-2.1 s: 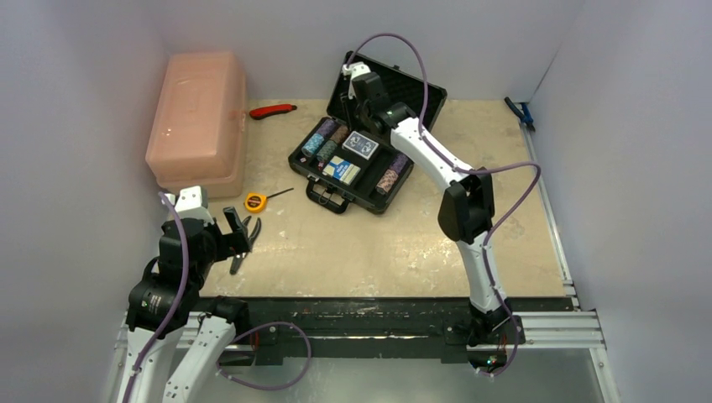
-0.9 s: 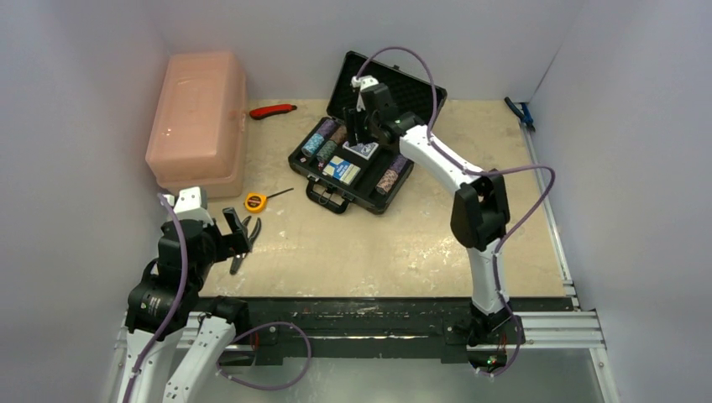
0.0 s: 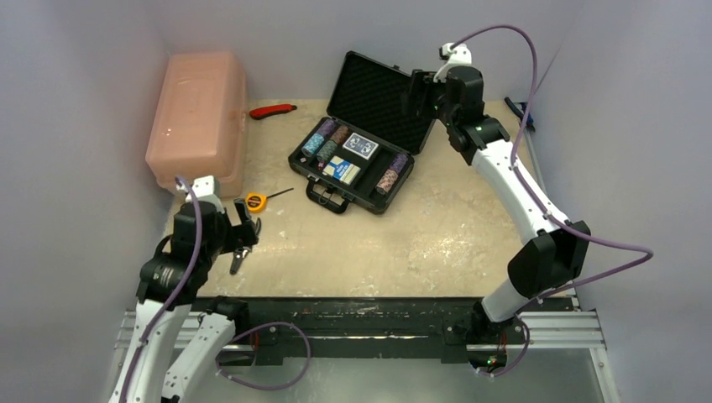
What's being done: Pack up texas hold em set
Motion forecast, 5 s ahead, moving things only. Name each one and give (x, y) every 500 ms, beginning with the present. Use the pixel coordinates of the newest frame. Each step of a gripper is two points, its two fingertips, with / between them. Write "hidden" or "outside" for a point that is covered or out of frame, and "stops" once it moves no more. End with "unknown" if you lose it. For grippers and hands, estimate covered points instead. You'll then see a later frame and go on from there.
black poker set case: (366, 134) (366, 134) (366, 134) (366, 134) (366, 133) (366, 132) (364, 132) (361, 134) (358, 139) (356, 146) (354, 154)
robot's left gripper: (218, 234)/(254, 226) (262, 212)/(291, 204) (275, 192)/(301, 183) (284, 174)/(305, 167) (317, 142)/(319, 141) (346, 122)/(347, 122) (356, 109)/(357, 108) (359, 92)/(360, 91) (359, 93)/(359, 92) (342, 116)/(343, 115) (321, 135)/(322, 134)
robot's right gripper: (403, 95)/(431, 96) (440, 93)/(460, 99) (452, 87)/(465, 97) (457, 80)/(462, 87) (444, 93)/(447, 97) (432, 99)/(435, 103) (426, 107)/(429, 111) (415, 103)/(418, 107) (406, 109)/(409, 112) (386, 116)/(390, 119) (373, 131)/(377, 132)

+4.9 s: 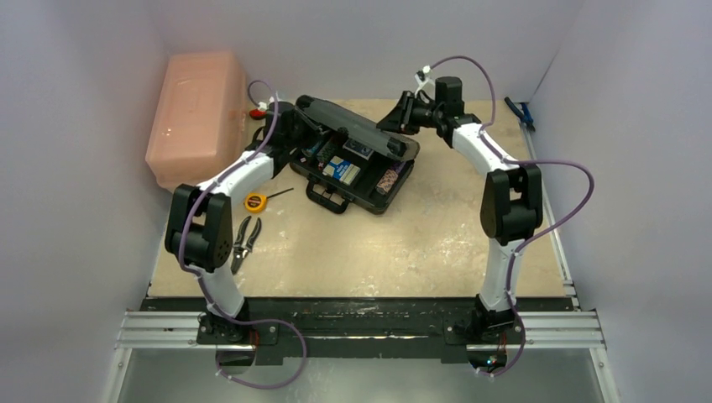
robot's left gripper: (327, 128)/(328, 127) (307, 153)/(307, 153) (280, 186)/(294, 175) (288, 210)/(299, 203) (307, 213)/(310, 211) (315, 209)/(315, 209) (320, 202)/(320, 202) (326, 195)/(326, 195) (327, 193)/(327, 193) (328, 192)/(328, 192) (327, 181)/(327, 181)
robot's right gripper: (377, 127)/(381, 128) (364, 144)/(369, 145) (353, 154)/(360, 156) (338, 147)/(344, 148) (334, 165)/(339, 165) stops

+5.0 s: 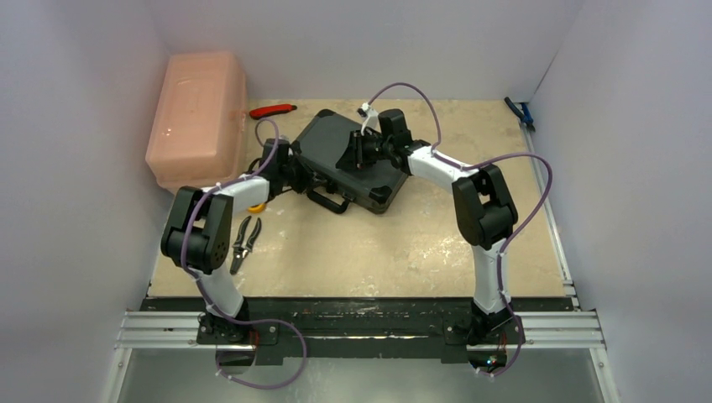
robot's left gripper: (327, 180)/(327, 180) (335, 150)/(335, 150) (329, 168)/(329, 168) (333, 180)/(333, 180) (333, 181)/(333, 181) (328, 193)/(328, 193) (331, 188)/(331, 188) (333, 190)/(333, 190) (332, 191)/(332, 191) (321, 187)/(324, 185) (289, 175)/(312, 167)
robot's right gripper: (337, 168)/(341, 167) (340, 166)/(343, 165) (340, 166)/(343, 165) (340, 166)/(343, 165) (340, 166)/(343, 165) (341, 166)/(344, 165) (341, 166)/(344, 165) (341, 166)/(344, 165) (341, 166)/(344, 165) (342, 168)/(352, 167) (344, 149)/(366, 144)

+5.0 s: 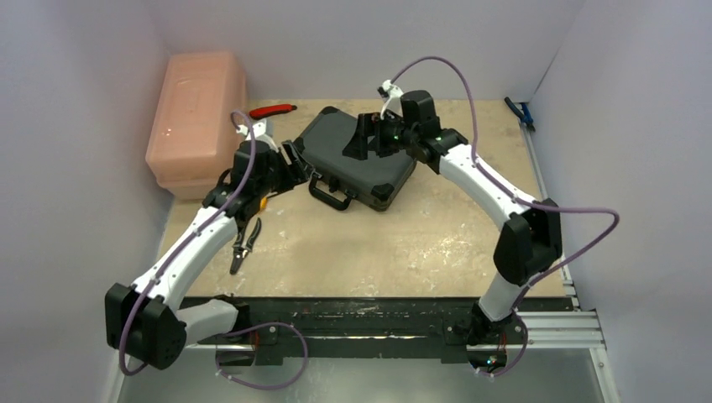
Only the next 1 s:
robot's left gripper: (294, 174)/(312, 167) (255, 175)/(287, 170) (230, 200)/(266, 197)
robot's right gripper: (344, 152)/(365, 148) (361, 147)/(384, 138) (380, 163)/(404, 154)

